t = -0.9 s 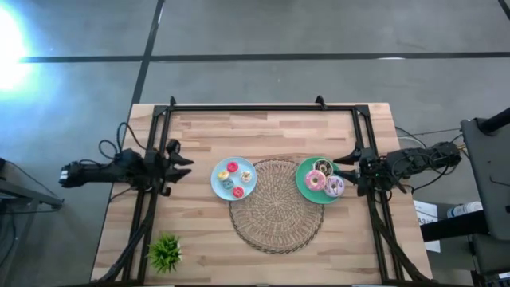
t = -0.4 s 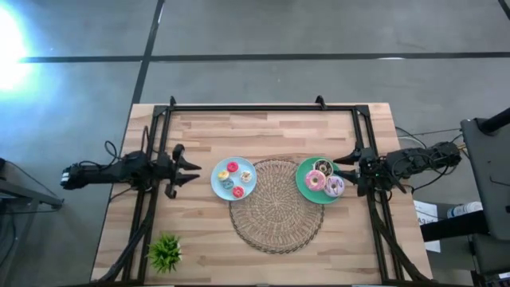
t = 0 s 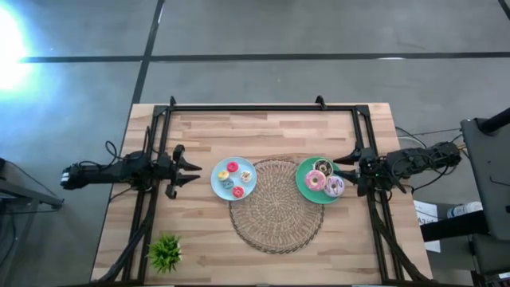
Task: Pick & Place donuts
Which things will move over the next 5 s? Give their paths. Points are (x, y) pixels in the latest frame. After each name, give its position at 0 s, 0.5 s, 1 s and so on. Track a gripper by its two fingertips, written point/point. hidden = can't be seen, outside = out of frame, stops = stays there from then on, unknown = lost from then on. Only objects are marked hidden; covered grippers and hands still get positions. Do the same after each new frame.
robot's right gripper: (333, 171)/(333, 162) (333, 171)/(333, 162) (333, 171)/(333, 162) (335, 170)/(334, 158) (326, 175)/(325, 164) stops

